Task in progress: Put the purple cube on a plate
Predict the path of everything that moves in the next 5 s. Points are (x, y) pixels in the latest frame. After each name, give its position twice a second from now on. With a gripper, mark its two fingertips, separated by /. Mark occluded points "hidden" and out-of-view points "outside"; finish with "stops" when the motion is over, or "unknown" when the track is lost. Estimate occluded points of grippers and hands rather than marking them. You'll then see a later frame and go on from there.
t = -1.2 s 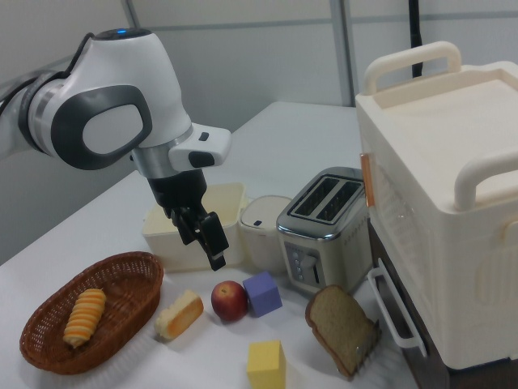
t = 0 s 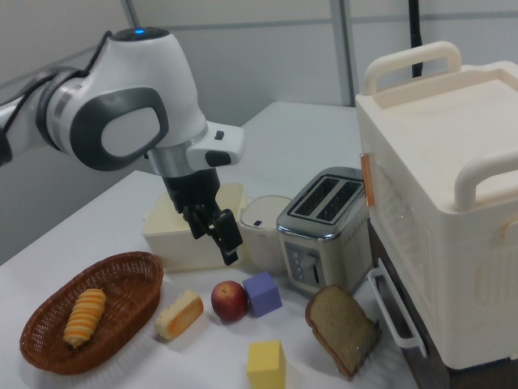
purple cube: (262, 293) (262, 293) (262, 293) (262, 293) (262, 293) (262, 293) (262, 293) (262, 293) (263, 294) (264, 290) (267, 279)
gripper: (232, 261)/(203, 237) (237, 259)/(219, 227) (236, 268)/(223, 237) (252, 279)/(240, 250) (264, 292)/(250, 266) (266, 291)/(252, 266) (270, 295)/(255, 270) (270, 295)/(255, 271) (271, 302)/(255, 279) (269, 300)/(259, 285) (272, 271)/(262, 255)

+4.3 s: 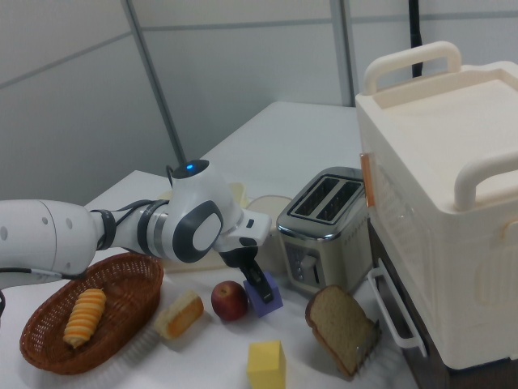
purple cube: (263, 294) (266, 283) (269, 272) (286, 289) (322, 347) (342, 381) hidden hidden hidden hidden hidden
gripper: (269, 300)/(259, 285) (271, 284)/(261, 270) (269, 261)/(260, 244) (293, 297)/(285, 275) (329, 369)/(317, 342) outside/(342, 374) outside outside outside outside outside/(315, 354)

